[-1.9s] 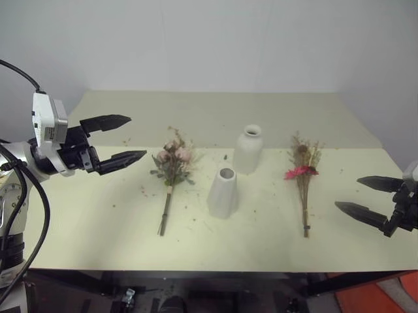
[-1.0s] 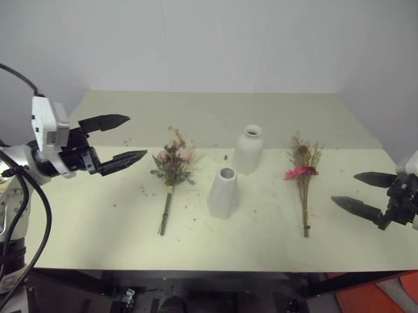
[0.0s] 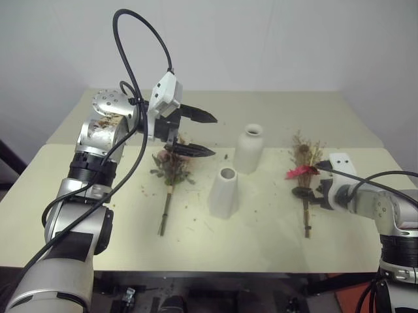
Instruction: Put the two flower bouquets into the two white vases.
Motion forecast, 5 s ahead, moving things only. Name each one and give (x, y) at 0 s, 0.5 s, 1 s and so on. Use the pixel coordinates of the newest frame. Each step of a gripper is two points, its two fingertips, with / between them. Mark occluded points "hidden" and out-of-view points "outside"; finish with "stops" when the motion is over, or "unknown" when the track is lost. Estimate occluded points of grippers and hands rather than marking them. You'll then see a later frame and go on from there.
dried bouquet with red daisies: (304, 175) (308, 157) (317, 106) (286, 44) (278, 34) (272, 46) (266, 58) (260, 66) (267, 77) (277, 84) (274, 83)
bouquet with pale pink roses: (172, 173) (170, 173) (169, 173) (169, 173) (167, 175) stops
left gripper: (217, 121)/(216, 153) (207, 117)/(208, 149) (193, 110)/(199, 142) (174, 119)/(187, 145) (171, 125)/(185, 148) (170, 126)/(185, 149) stops
right gripper: (307, 179)/(292, 191) (310, 169)/(300, 177) (315, 142)/(310, 145) (281, 72)/(277, 72) (269, 62)/(264, 61) (262, 77)/(257, 77) (255, 93)/(251, 93) (250, 101)/(246, 101) (254, 106)/(238, 108) (259, 115)/(233, 123) (262, 112)/(233, 123)

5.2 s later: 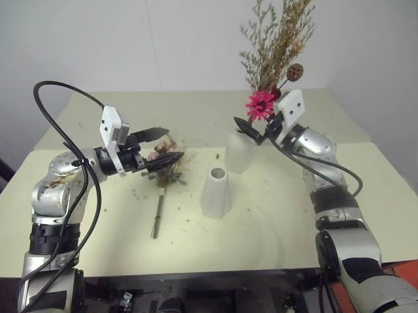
dried bouquet with red daisies: (271, 82) (271, 96) (277, 98) (282, 99) stops
bouquet with pale pink roses: (164, 176) (164, 176) (168, 173) (172, 172) (174, 171) (177, 171) (172, 132) (172, 63) (190, 49) (203, 49) (216, 63)
left gripper: (169, 130)/(184, 153) (172, 134)/(186, 156) (159, 142)/(178, 161) (161, 160)/(180, 176) (167, 175)/(181, 190) (171, 181)/(181, 189) (172, 154)/(178, 158) (181, 100)/(184, 103) (202, 85)/(206, 87) (218, 85)/(221, 87) (228, 101)/(231, 103)
right gripper: (263, 108)/(234, 117) (268, 123)/(253, 147) (288, 126)/(272, 149) (281, 135)/(271, 162) (268, 144)/(263, 174) (266, 144)/(260, 176) (274, 146)/(268, 179) (291, 153)/(283, 184) (301, 161)/(290, 191) (307, 164)/(294, 194) (310, 166)/(297, 196)

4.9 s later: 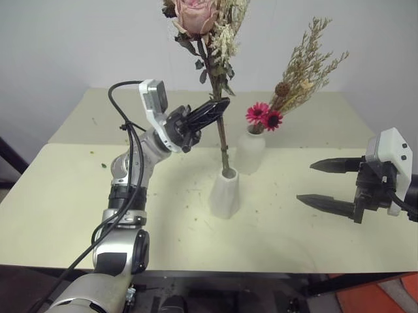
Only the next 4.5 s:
bouquet with pale pink roses: (214, 60) (224, 74) (236, 83) (240, 91) (241, 93) (243, 99) (245, 106) (246, 121) (243, 136) (244, 136)
left gripper: (227, 98)/(230, 100) (233, 111)/(236, 113) (241, 121)/(245, 124) (242, 131)/(245, 134) (241, 132)/(245, 137) (239, 139)/(243, 147) (237, 146)/(242, 157) (233, 151)/(233, 175) (206, 157)/(206, 182) (148, 156)/(152, 188)
right gripper: (310, 166)/(297, 196) (311, 167)/(297, 196) (312, 166)/(297, 195) (312, 165)/(297, 194) (312, 164)/(297, 193) (312, 164)/(297, 194) (312, 165)/(297, 194) (312, 164)/(297, 194) (312, 165)/(297, 194) (334, 173)/(321, 204)

